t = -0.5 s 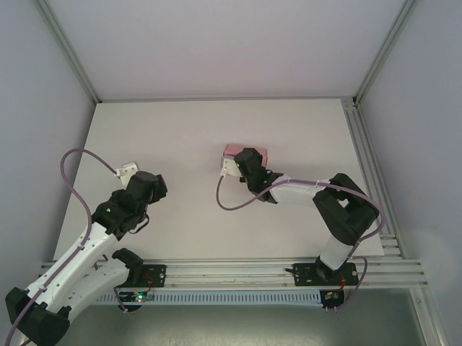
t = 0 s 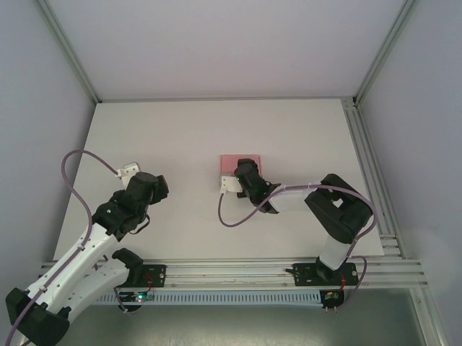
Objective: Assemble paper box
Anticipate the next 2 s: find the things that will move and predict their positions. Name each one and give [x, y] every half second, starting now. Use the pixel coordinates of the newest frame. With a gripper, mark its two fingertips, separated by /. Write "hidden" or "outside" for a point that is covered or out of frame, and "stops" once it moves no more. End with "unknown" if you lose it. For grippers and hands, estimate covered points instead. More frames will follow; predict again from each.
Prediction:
robot's left gripper: [130, 190]/[157, 180] [135, 182]/[162, 174] [119, 174]/[145, 167] [130, 164]/[156, 161] [134, 164]/[158, 161]
robot's right gripper: [239, 181]/[241, 162] [242, 161]/[259, 137] [305, 160]/[331, 160] [292, 164]/[317, 160] [301, 154]/[326, 154]

